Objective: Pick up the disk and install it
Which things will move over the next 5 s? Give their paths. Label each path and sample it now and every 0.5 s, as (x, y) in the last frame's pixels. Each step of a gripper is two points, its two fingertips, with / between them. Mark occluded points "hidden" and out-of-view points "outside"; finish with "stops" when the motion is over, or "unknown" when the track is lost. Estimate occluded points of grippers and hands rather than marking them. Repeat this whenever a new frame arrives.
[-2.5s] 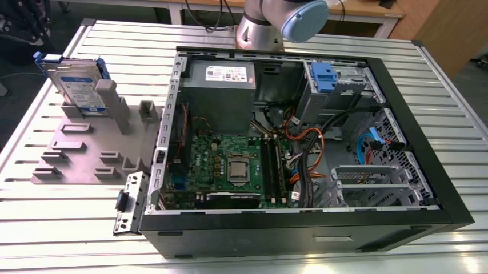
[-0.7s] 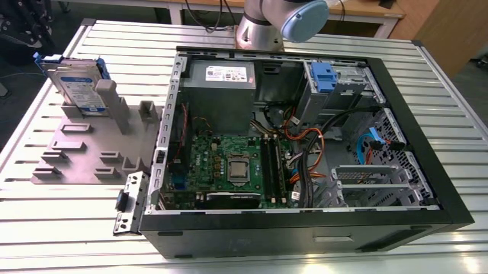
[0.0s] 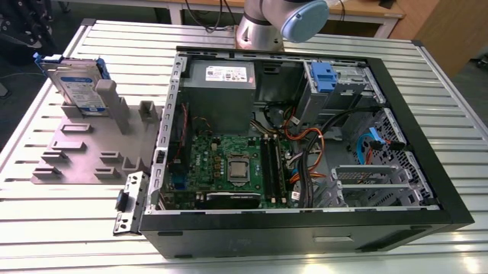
gripper: (53, 48)/(49, 54) (54, 47)/(48, 55) (54, 47)/(48, 55) (54, 47)/(48, 55) (54, 46)/(46, 57) (55, 46)/(45, 59) (55, 48)/(46, 61) (55, 50)/(47, 63) (56, 51)/(48, 64) (58, 53)/(49, 66) (59, 56)/(51, 69)

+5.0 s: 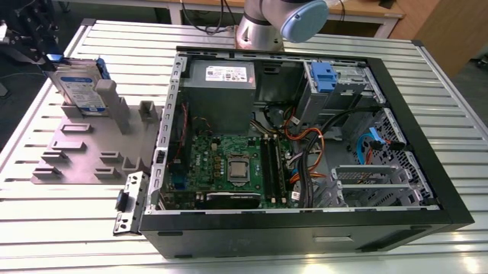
gripper: (59, 56)/(51, 69) (60, 58)/(52, 71) (61, 60)/(53, 73) (62, 61)/(55, 74) (63, 63)/(55, 76) stops

